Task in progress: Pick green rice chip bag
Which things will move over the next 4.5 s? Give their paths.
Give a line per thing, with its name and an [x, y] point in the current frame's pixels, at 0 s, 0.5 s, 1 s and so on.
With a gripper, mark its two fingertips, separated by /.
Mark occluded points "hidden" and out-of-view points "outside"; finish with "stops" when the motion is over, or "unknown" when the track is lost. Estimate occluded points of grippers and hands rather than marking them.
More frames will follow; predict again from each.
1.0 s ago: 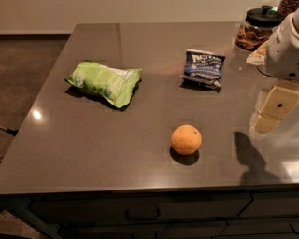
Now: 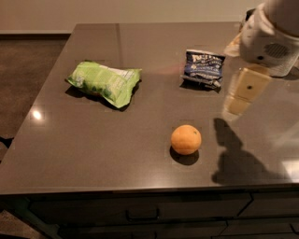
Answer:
green rice chip bag: [104, 83] [104, 83] [104, 83] [104, 83] [104, 83] [104, 83] [103, 82] [101, 77] [99, 64] [95, 55]
robot gripper: [229, 118]/[225, 52] [200, 104]/[205, 46] [165, 92]/[177, 41] [135, 89]/[151, 41] [114, 94]/[130, 49] [98, 98]/[114, 57] [99, 98]/[111, 66] [101, 90]/[109, 69] [101, 73]/[109, 58] [99, 63]/[106, 50]

